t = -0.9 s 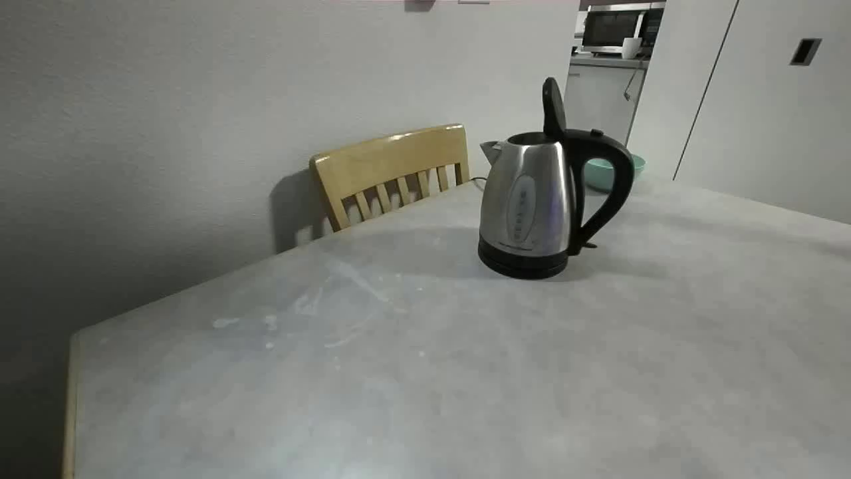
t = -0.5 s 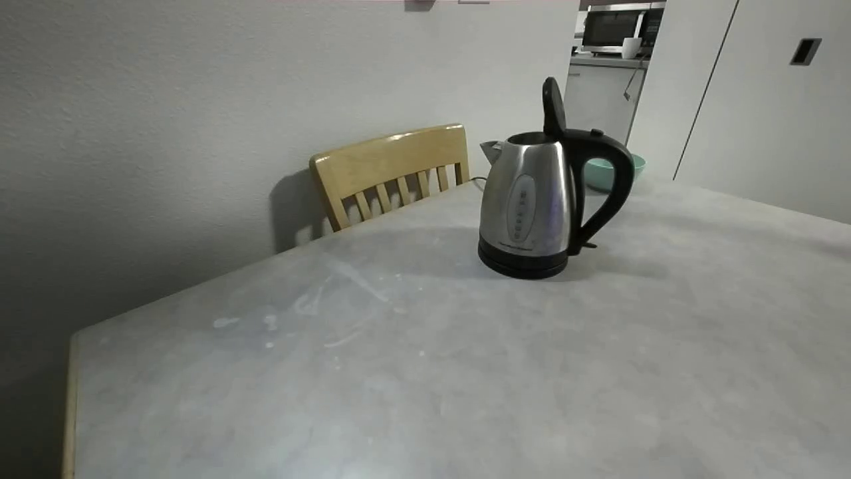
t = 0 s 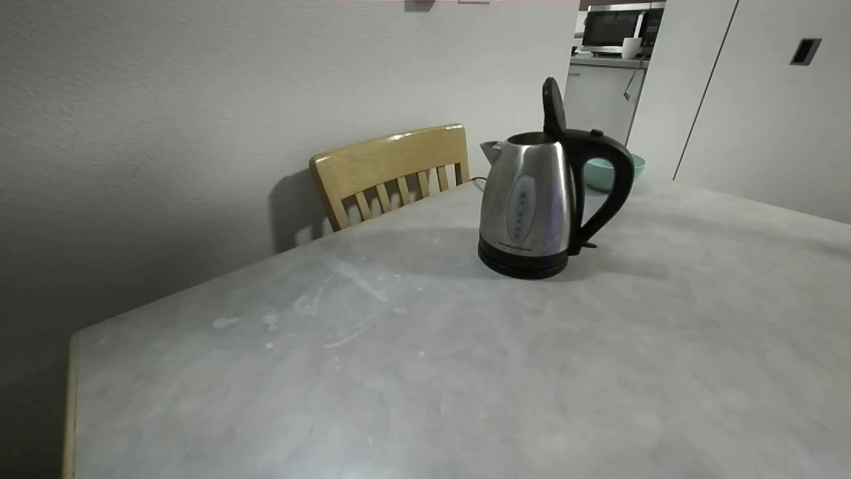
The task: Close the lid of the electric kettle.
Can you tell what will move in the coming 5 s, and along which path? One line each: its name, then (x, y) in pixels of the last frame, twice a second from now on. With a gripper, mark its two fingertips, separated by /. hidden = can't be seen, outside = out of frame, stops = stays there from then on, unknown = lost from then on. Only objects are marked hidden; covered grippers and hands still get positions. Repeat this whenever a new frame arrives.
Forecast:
black robot gripper: outside outside (751, 7)/(761, 11) (694, 11)/(702, 16) (616, 16)/(621, 23) (603, 38)/(608, 44) (593, 77)/(598, 84) (592, 77)/(597, 84) (588, 79)/(593, 86) (571, 88)/(577, 94) (549, 100)/(554, 107)

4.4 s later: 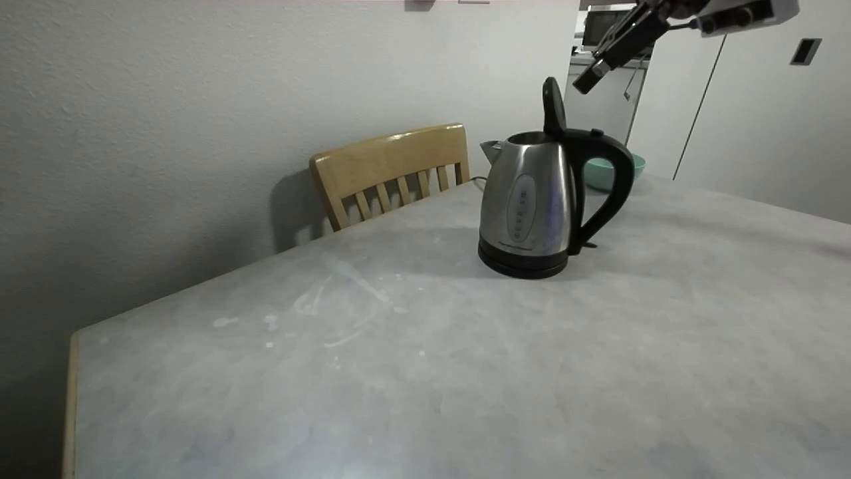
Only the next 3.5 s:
black kettle lid: (553, 109) (547, 117) (541, 125) (536, 132) (537, 131) (537, 130) (547, 131) (554, 133)
steel electric kettle: (543, 202) (543, 201) (543, 200) (544, 198) (545, 198) (546, 197) (555, 198) (561, 200)
black robot gripper: (576, 85)/(581, 92) (554, 98)/(559, 104) (531, 111)/(537, 116) (510, 122)/(516, 128) (507, 122)/(512, 127) (503, 121)/(508, 126) (540, 121)/(546, 125) (560, 127)/(567, 131)

